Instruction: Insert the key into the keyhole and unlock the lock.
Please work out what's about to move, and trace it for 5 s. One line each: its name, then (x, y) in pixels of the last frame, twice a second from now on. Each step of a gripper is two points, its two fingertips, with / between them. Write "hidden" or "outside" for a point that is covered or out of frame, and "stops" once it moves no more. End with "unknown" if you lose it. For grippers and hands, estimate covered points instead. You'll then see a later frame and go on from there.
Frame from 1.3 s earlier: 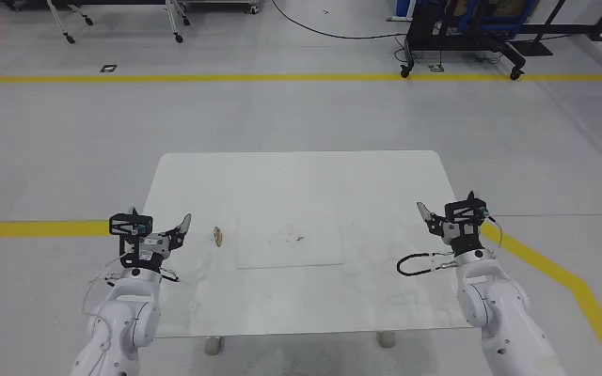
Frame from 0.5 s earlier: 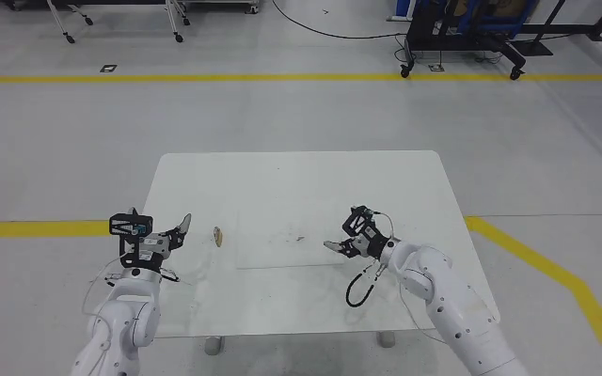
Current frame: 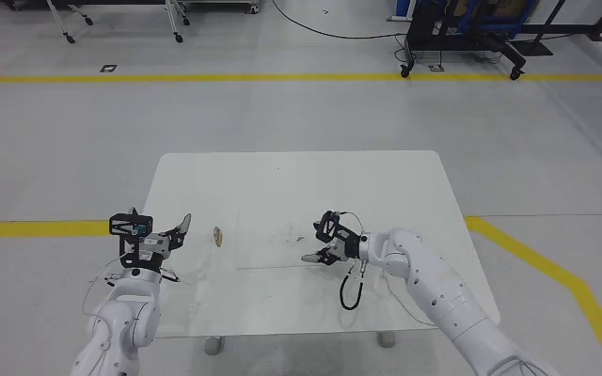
small metal key: (300, 239) (301, 237) (303, 235) (304, 234) (304, 236) (305, 238) (305, 236) (309, 222) (317, 216) stops
robot's left gripper: (131, 210)/(193, 215) (131, 210)/(193, 215) (131, 210)/(193, 215) (131, 210)/(193, 215) (131, 210)/(193, 215) (131, 210)/(193, 215) (131, 210)/(193, 215) (131, 210)/(193, 215) (131, 210)/(193, 215) (172, 212)/(207, 207) (261, 244)/(267, 226)
robot's right gripper: (303, 262)/(317, 225) (297, 250)/(304, 230) (298, 237)/(299, 236) (303, 234)/(303, 234) (299, 246)/(304, 232) (299, 246)/(302, 237) (302, 236)/(302, 235) (305, 218)/(306, 217) (318, 213)/(318, 213) stops

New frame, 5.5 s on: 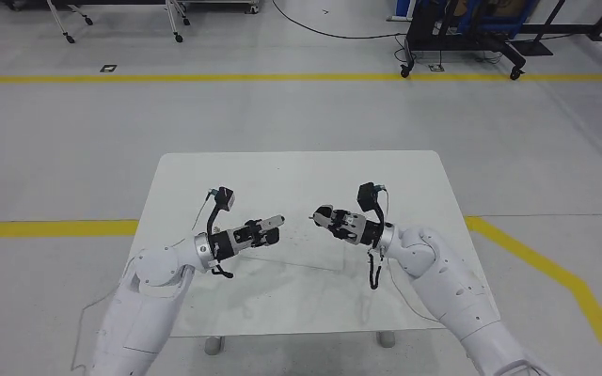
small metal key: (313, 218) (304, 215) (294, 219) (287, 231) (283, 237) (281, 238) (281, 237) (280, 237) (282, 236) (284, 237) (294, 227)
robot's left gripper: (277, 230)/(280, 217) (257, 231)/(259, 227) (256, 229)/(263, 226) (265, 230)/(276, 231) (280, 236)/(285, 237) (281, 235)/(282, 235) (282, 235)/(282, 235) (278, 232)/(279, 232) (276, 230)/(277, 230) (280, 234)/(281, 234) (254, 218)/(262, 219)
robot's right gripper: (313, 215)/(313, 215) (301, 212)/(301, 212) (300, 209)/(300, 209) (286, 229)/(286, 229) (281, 235)/(281, 235) (280, 235)/(280, 235) (281, 234)/(281, 234) (287, 229)/(283, 232) (287, 235)/(284, 237) (285, 236)/(285, 237) (306, 218)/(306, 218)

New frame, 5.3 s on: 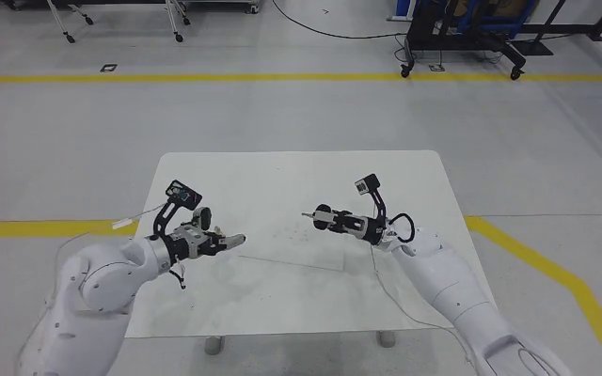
small metal key: (309, 215) (309, 215) (309, 215) (309, 215) (309, 215) (308, 213) (307, 210) (304, 201) (298, 181) (283, 182) (277, 190)
brass padlock: (217, 237) (217, 237) (217, 237) (219, 234) (226, 223) (233, 217) (238, 216) (251, 217) (277, 218) (277, 217) (273, 213)
robot's left gripper: (209, 215)/(246, 240) (190, 239)/(234, 254) (209, 234)/(228, 238) (218, 232)/(219, 232) (226, 217)/(227, 217) (229, 214)/(229, 214) (232, 210)/(232, 210) (248, 208)/(248, 208) (270, 215)/(270, 215) (270, 214)/(270, 214) (266, 208)/(267, 209)
robot's right gripper: (313, 213)/(313, 213) (313, 213)/(313, 213) (313, 213)/(313, 213) (313, 213)/(313, 213) (313, 213)/(313, 213) (313, 213)/(313, 213) (312, 207)/(311, 207) (307, 197)/(307, 197) (303, 180)/(303, 180) (288, 181)/(288, 182) (282, 189)/(281, 189)

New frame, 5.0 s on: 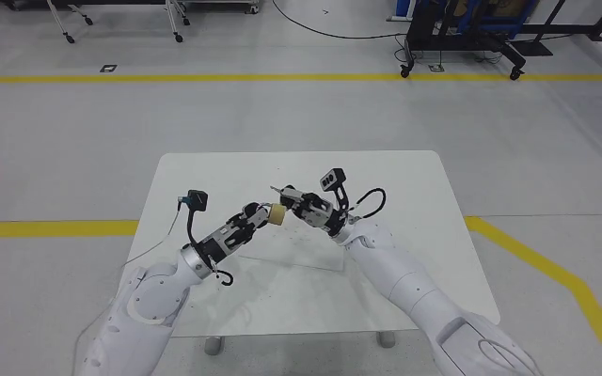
small metal key: (277, 190) (268, 194) (286, 180) (300, 188) (297, 194) (285, 201) (279, 200) (276, 198) (273, 198) stops
brass padlock: (273, 213) (262, 224) (252, 214) (272, 196) (259, 191) stops
robot's left gripper: (266, 208)/(267, 209) (265, 207)/(265, 207) (253, 202)/(253, 202) (277, 188)/(276, 187) (261, 184)/(261, 183) (262, 177)/(262, 177) (262, 181)/(262, 180) (261, 181)/(261, 181) (259, 181)/(259, 181) (260, 182)/(260, 182) (263, 184)/(263, 183)
robot's right gripper: (282, 189)/(281, 189) (273, 192)/(273, 193) (290, 179)/(290, 180) (305, 188)/(305, 188) (303, 193)/(303, 193) (289, 202)/(289, 202) (285, 197)/(285, 197) (281, 198)/(281, 198) (278, 198)/(278, 198) (276, 198)/(276, 198) (272, 198)/(272, 198)

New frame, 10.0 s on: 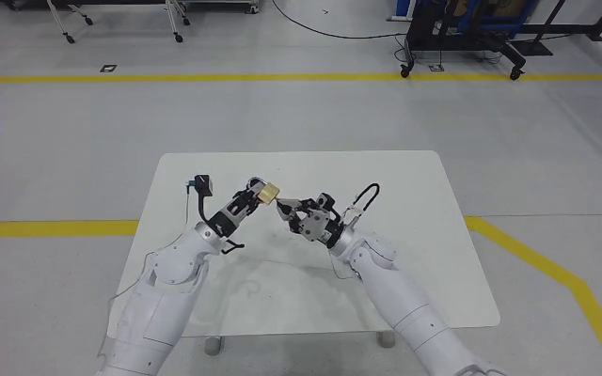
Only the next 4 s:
small metal key: (275, 197) (281, 193) (280, 195) (278, 196) (282, 196) (288, 197) (310, 204) (314, 227) (310, 245)
brass padlock: (265, 191) (270, 185) (269, 188) (268, 189) (271, 188) (277, 190) (299, 197) (305, 222) (302, 243)
robot's left gripper: (267, 182)/(267, 182) (267, 182)/(267, 182) (267, 183)/(267, 183) (268, 183)/(268, 183) (266, 190)/(265, 178) (266, 190)/(265, 179) (244, 180)/(242, 166) (239, 184)/(236, 166) (239, 184)/(237, 166)
robot's right gripper: (278, 198)/(277, 198) (285, 192)/(285, 193) (287, 190)/(282, 197) (282, 197)/(281, 198) (284, 197)/(284, 198) (291, 198)/(290, 198) (316, 203)/(316, 203) (315, 226)/(315, 227) (312, 235)/(312, 250)

